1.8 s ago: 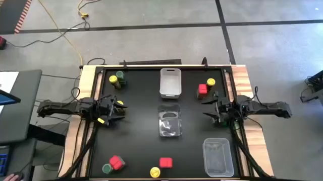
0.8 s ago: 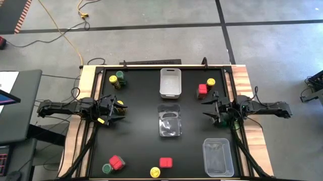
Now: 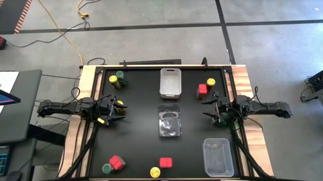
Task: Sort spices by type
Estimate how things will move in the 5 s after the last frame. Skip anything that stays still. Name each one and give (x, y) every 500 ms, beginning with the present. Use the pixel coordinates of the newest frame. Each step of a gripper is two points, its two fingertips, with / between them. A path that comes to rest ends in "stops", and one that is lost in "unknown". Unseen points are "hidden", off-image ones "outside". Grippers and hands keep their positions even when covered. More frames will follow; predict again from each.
robot's right gripper: (203, 113)/(201, 103) (203, 113)/(201, 103) (203, 113)/(201, 103) (203, 113)/(201, 103) (203, 113)/(201, 103) (203, 113)/(201, 104) (204, 112)/(202, 103) (209, 95)/(210, 86) (209, 86)/(215, 81) (212, 86)/(219, 83) (215, 92)/(225, 87)

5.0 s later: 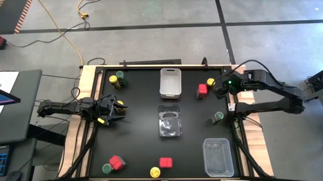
robot's right gripper: (215, 92)/(225, 87) (214, 101)/(226, 97) (212, 115)/(223, 110) (212, 118)/(223, 113) (213, 119)/(222, 115) (214, 119)/(221, 115) (214, 119)/(220, 116) (213, 118)/(218, 114) (218, 128)/(220, 121) (228, 150)/(228, 141) (225, 154)/(224, 146)

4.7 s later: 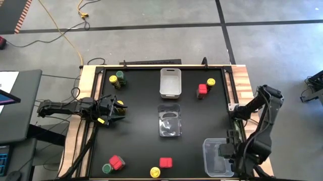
robot's right gripper: (227, 154)/(226, 146) (224, 155)/(223, 147) (221, 152)/(220, 144) (221, 152)/(220, 144) (222, 153)/(220, 144) (221, 153)/(220, 144) (222, 153)/(220, 143) (222, 154)/(221, 144) (222, 150)/(222, 140) (222, 150)/(222, 140) (222, 145)/(223, 135)

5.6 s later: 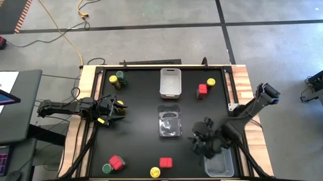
robot's left gripper: (128, 109)/(126, 118) (128, 109)/(126, 118) (128, 107)/(126, 116) (124, 99)/(123, 108) (130, 97)/(131, 106) (139, 92)/(142, 101) (132, 91)/(136, 98) (125, 95)/(126, 104) (123, 96)/(122, 105) (124, 95)/(125, 104) (122, 92)/(125, 103)
robot's right gripper: (187, 137)/(192, 128) (178, 125)/(183, 117) (176, 121)/(183, 116) (180, 127)/(187, 121) (197, 130)/(204, 125) (200, 126)/(204, 120) (200, 116)/(203, 111) (199, 110)/(202, 106) (198, 108)/(202, 104) stops

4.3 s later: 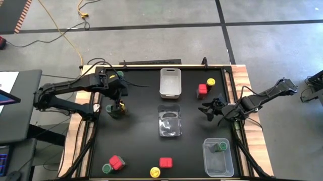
yellow-lidded spice jar: (121, 108) (121, 108) (121, 108) (121, 108) (121, 108) (121, 108) (121, 108) (121, 108) (121, 108) (122, 106) (129, 100)
robot's left gripper: (124, 95)/(124, 104) (123, 93)/(125, 103) (123, 91)/(125, 102) (123, 94)/(123, 105) (121, 97)/(121, 108) (120, 99)/(120, 110) (120, 99)/(119, 110) (119, 100)/(119, 109) (118, 101)/(118, 108) (119, 101)/(120, 107) (126, 93)/(129, 99)

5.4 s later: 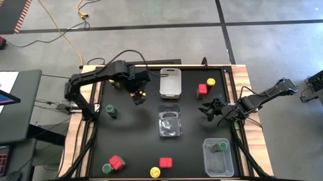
yellow-lidded spice jar: (137, 98) (155, 107) (164, 114) (164, 115) stops
robot's left gripper: (135, 91)/(139, 98) (153, 99)/(157, 106) (160, 108)/(165, 114) (161, 108)/(166, 114) (162, 107)/(166, 113) (162, 108)/(167, 114) (163, 109)/(167, 116) (163, 109)/(167, 115) (162, 108)/(168, 115) stops

